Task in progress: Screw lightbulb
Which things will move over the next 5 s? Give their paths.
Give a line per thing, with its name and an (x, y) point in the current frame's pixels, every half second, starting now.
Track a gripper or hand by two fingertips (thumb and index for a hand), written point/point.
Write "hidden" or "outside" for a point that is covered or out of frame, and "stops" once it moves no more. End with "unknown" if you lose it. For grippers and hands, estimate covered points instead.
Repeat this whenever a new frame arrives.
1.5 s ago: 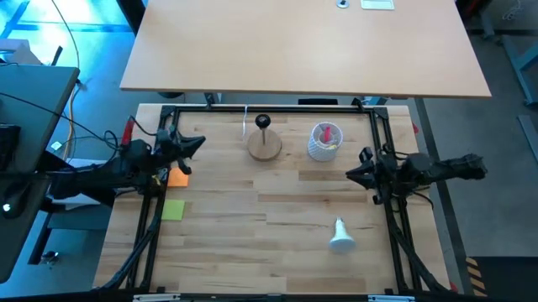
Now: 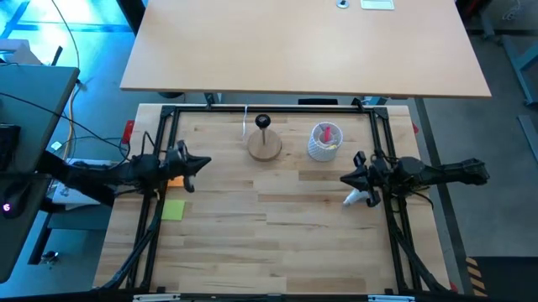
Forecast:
white lightbulb: (360, 194) (344, 183) (329, 184) (320, 187) (315, 191) (312, 202) (314, 220) (329, 231) (346, 236) (362, 225) (366, 208)
robot's left gripper: (211, 159)/(211, 159) (212, 173)/(212, 173) (213, 174)/(213, 174) (213, 174)/(213, 174) (211, 174)/(211, 174) (211, 174)/(211, 174) (210, 179)/(210, 179) stops

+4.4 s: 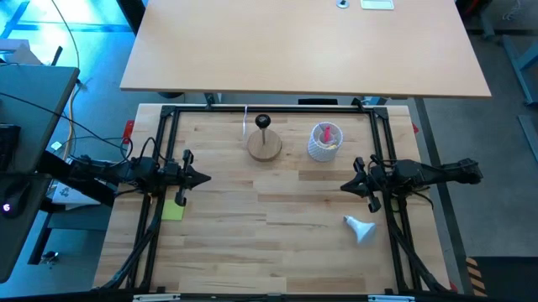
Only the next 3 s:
white lightbulb: (361, 229) (367, 211) (362, 200) (354, 190) (343, 183) (334, 182) (329, 183)
human hand: outside outside outside (12, 227)/(2, 217) (20, 198)/(6, 187) stops

